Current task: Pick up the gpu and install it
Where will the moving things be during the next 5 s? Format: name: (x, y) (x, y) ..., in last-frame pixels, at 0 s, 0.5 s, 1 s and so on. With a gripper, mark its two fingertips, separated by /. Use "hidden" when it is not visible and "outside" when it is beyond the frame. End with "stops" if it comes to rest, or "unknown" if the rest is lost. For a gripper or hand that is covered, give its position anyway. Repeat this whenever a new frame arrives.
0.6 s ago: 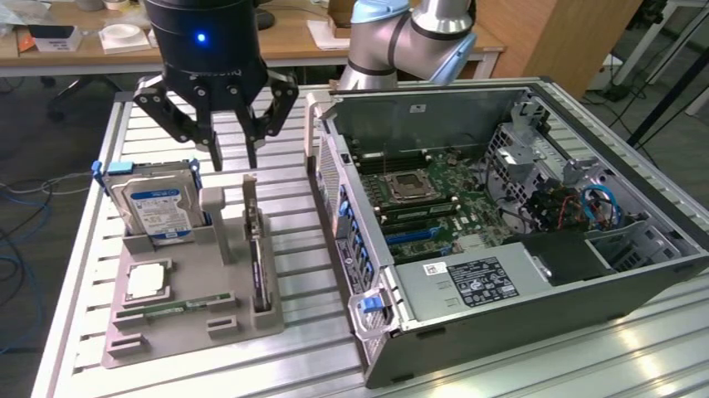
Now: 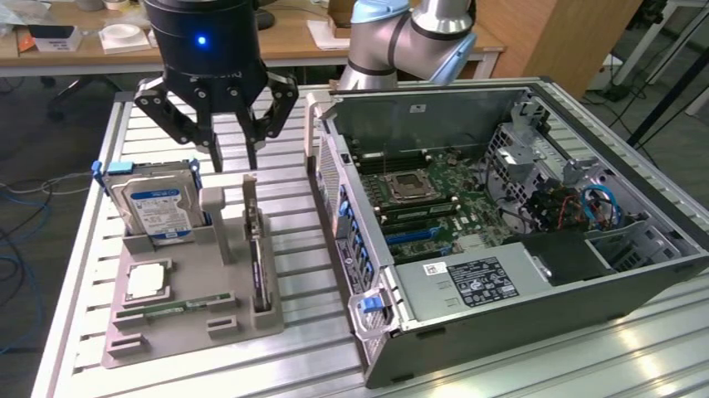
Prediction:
gripper: (252, 165)/(221, 167) (252, 166)/(221, 168) (252, 167)/(221, 169) (252, 168)/(222, 171) (253, 170)/(222, 172) (253, 172)/(222, 174) (253, 173)/(223, 175) (253, 175)/(223, 177) stops

